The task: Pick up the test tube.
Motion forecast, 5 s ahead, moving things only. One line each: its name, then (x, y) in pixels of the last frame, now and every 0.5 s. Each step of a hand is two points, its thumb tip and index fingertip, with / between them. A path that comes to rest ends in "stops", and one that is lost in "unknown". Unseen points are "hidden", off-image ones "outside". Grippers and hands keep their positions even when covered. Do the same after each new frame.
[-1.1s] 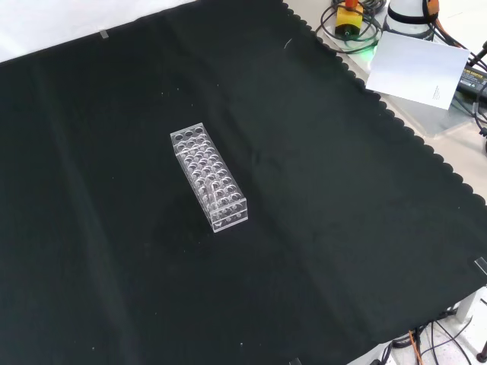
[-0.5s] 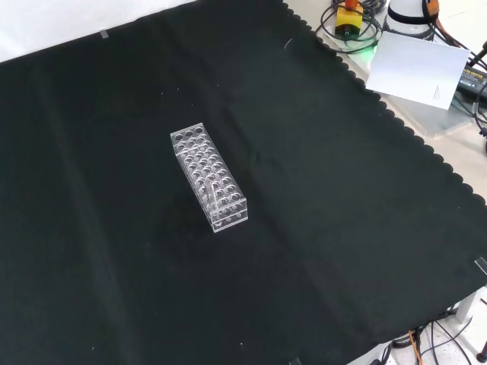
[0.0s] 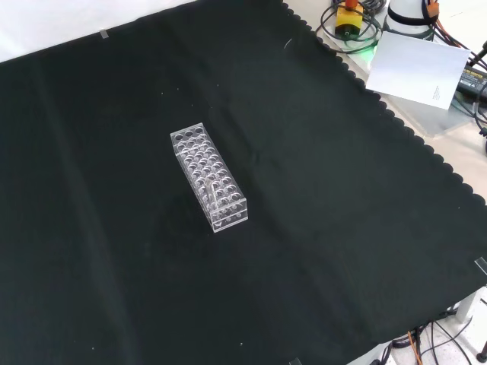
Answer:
white five-fingered robot hand: outside outside (245, 27)/(187, 27) (239, 44)/(184, 47) (228, 72)/(180, 82) (222, 99)/(179, 115) (216, 120)/(175, 139) (211, 139)/(173, 159) (211, 154)/(177, 176) (219, 166)/(188, 189) (224, 173)/(196, 195)

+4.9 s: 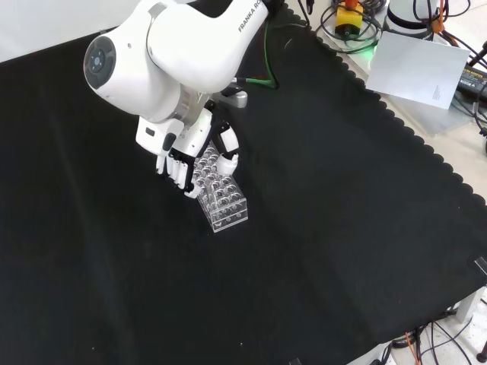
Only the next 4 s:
clear test tube: (213, 202) (213, 202) (213, 202) (214, 202) (214, 201) (214, 198) (213, 195) (210, 190) (200, 185)
white five-fingered robot hand: (223, 172)/(195, 194) (226, 176)/(199, 197) (227, 180)/(202, 198) (224, 184)/(207, 197) (219, 185)/(209, 192) (218, 181)/(208, 188) (218, 178)/(208, 185) (214, 172)/(203, 179) (208, 162)/(196, 169)

